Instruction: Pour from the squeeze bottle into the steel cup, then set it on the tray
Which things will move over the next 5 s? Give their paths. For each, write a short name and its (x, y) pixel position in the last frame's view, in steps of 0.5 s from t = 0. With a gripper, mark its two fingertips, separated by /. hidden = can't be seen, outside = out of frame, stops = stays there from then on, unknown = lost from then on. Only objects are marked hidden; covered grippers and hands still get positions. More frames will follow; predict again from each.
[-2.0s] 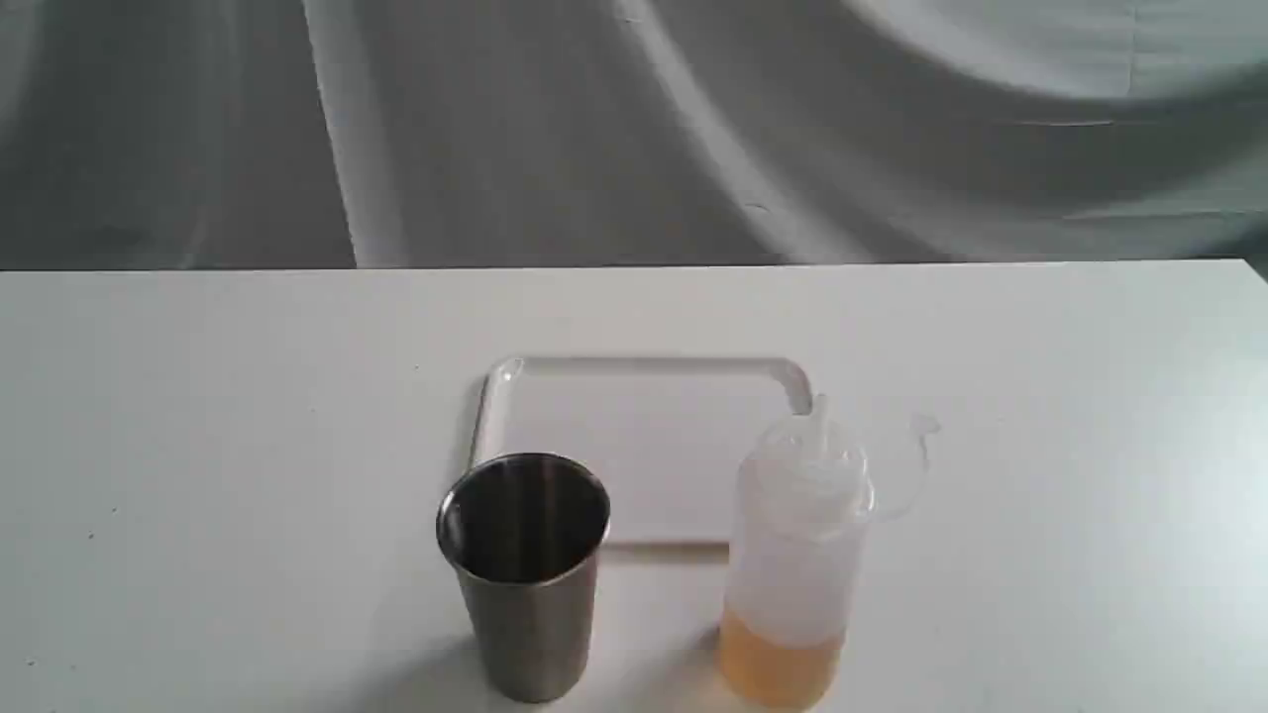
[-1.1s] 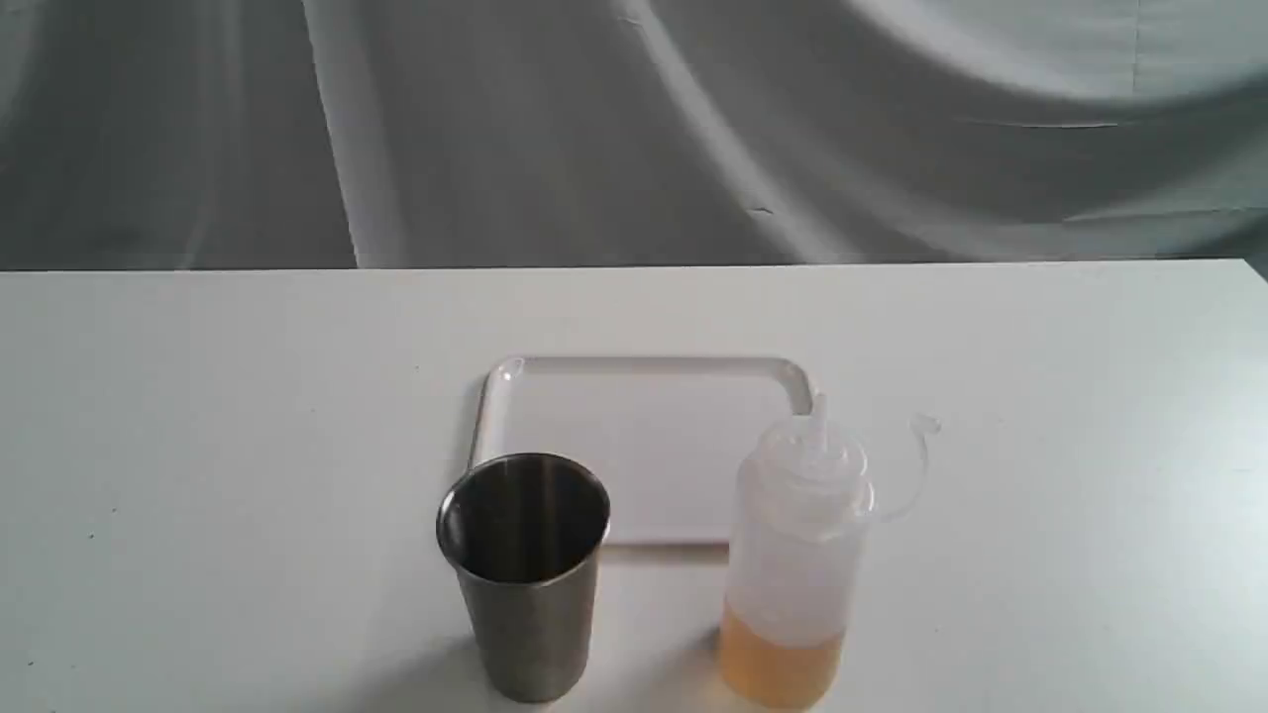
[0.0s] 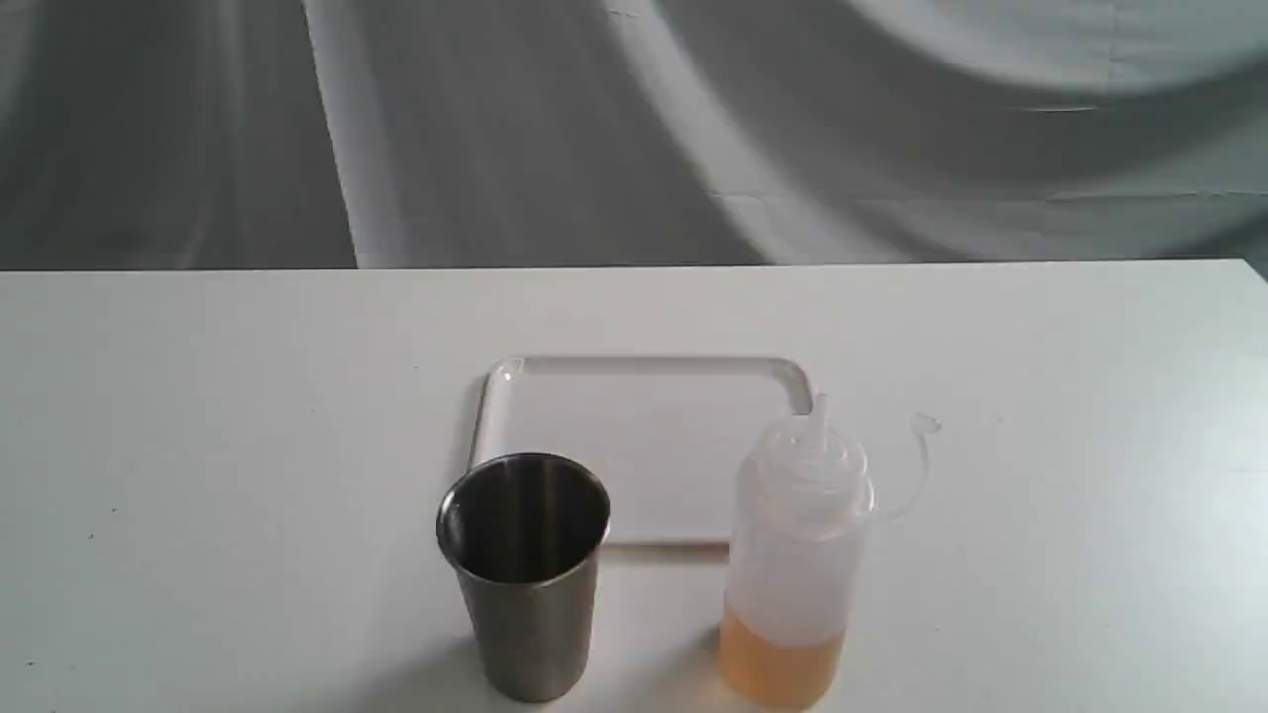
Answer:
robot's right gripper: outside (1129, 526)/(1129, 526) (962, 660)/(962, 660) (900, 656)/(900, 656) (814, 692)/(949, 617) (804, 673)/(949, 597) (793, 675)/(936, 602) (753, 649)/(893, 582) (728, 620)/(867, 564) (735, 613)/(875, 559) (715, 580)/(855, 536)

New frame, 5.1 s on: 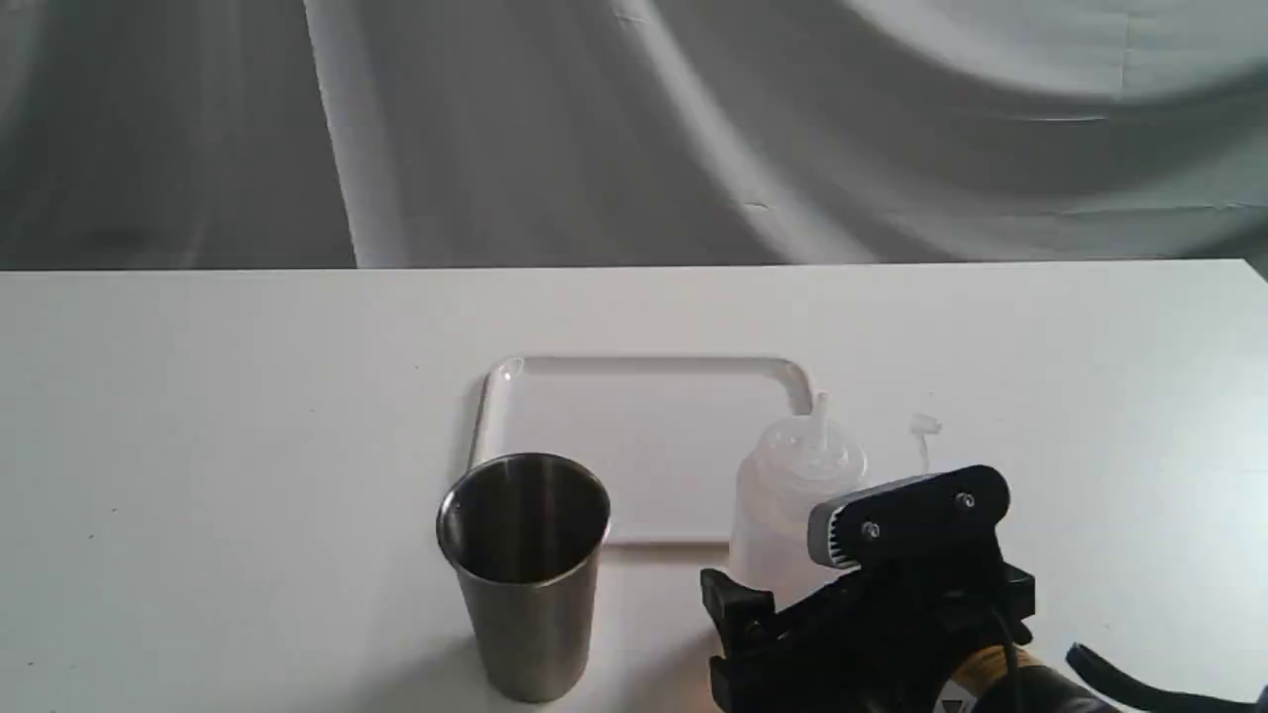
translucent squeeze bottle with amber liquid: (795, 562) (783, 562) (765, 560) (784, 488) (803, 415) (811, 359) (777, 370) (761, 393) (746, 408) (731, 388) (716, 368)
robot's right gripper: (717, 585)/(857, 541) (737, 587)/(845, 553) (714, 587)/(819, 541) (732, 555)/(829, 464) (800, 397)/(884, 285) (817, 441)/(883, 328) (793, 434)/(838, 315) (759, 434)/(783, 312) (757, 461)/(762, 347) (738, 415)/(733, 304) (740, 385)/(729, 276)

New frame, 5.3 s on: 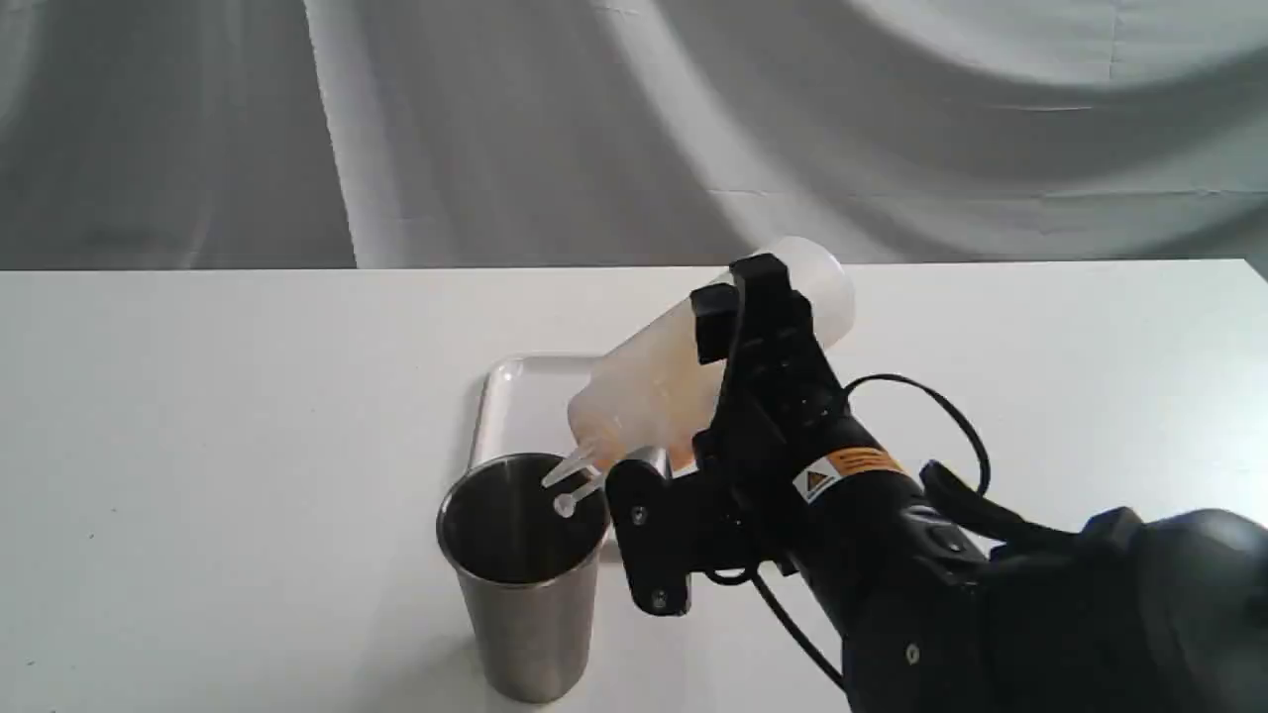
translucent squeeze bottle with amber liquid: (707, 356) (697, 335) (689, 314) (682, 294) (677, 277) (671, 260) (668, 250) (668, 250) (715, 261) (760, 246) (794, 248)
robot's right gripper: (729, 398)/(712, 295) (719, 362)/(697, 265) (738, 337)/(713, 243) (697, 325)/(662, 238) (689, 288)/(655, 203) (687, 283)/(653, 198) (683, 280)/(650, 196) (683, 280)/(649, 196) (737, 292)/(717, 200) (751, 302)/(785, 200) (759, 281)/(867, 208)

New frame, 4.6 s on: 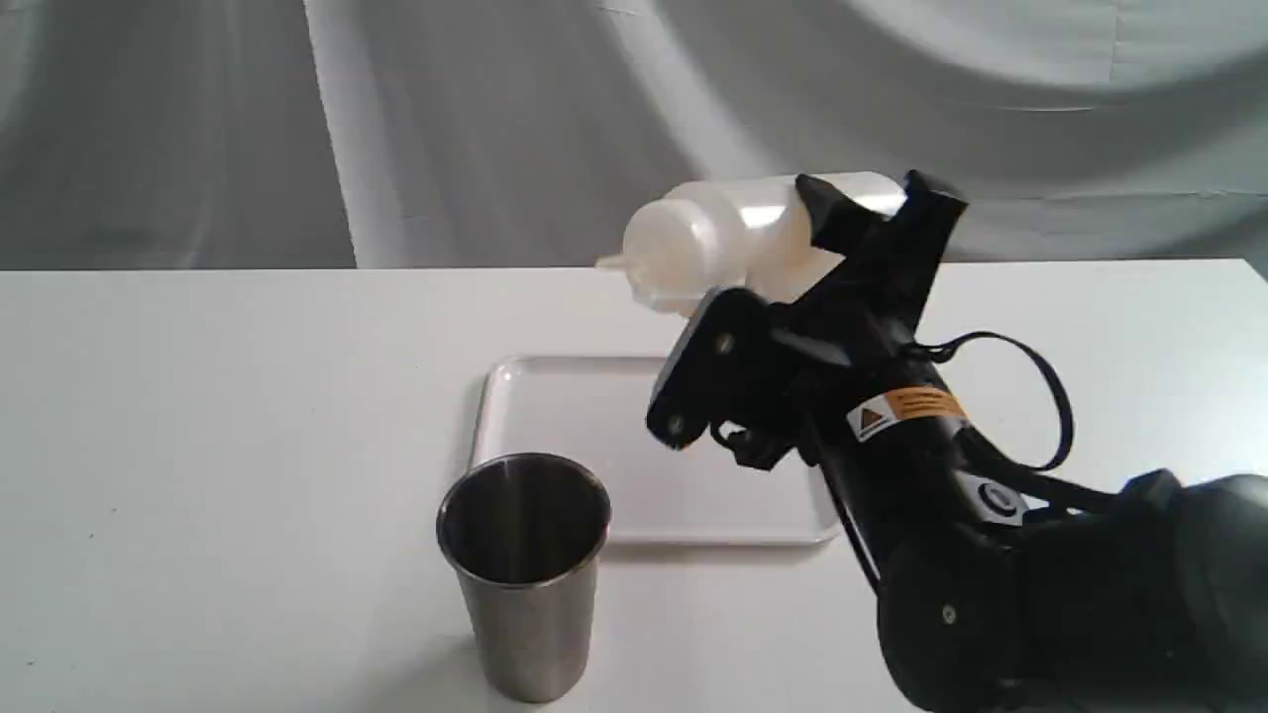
translucent squeeze bottle with amber liquid: (769, 242) (789, 260) (762, 257) (740, 158) (689, 251) (687, 318) (685, 333) (684, 348) stops
robot's right gripper: (758, 286)/(814, 186) (743, 295)/(857, 234) (717, 336)/(833, 308) (706, 184)/(815, 162) (643, 321)/(730, 287) (651, 343)/(739, 321) (650, 362)/(735, 335) (650, 365)/(735, 338) (650, 366)/(735, 340) (648, 368)/(732, 340) (638, 377)/(727, 341)

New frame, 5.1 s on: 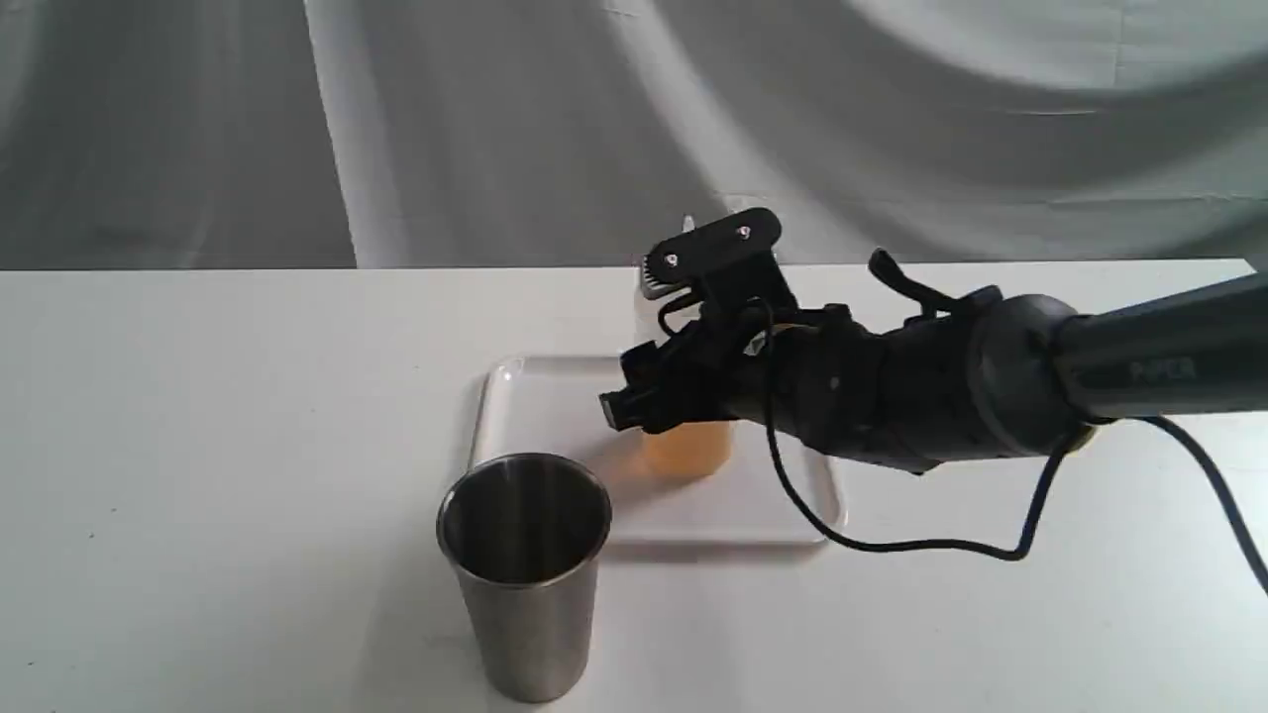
robot's right gripper: (636, 375)/(728, 337) (629, 371)/(732, 333) (626, 302)/(736, 268) (631, 190)/(751, 160) outside outside (1153, 91)/(1153, 91) outside outside outside outside

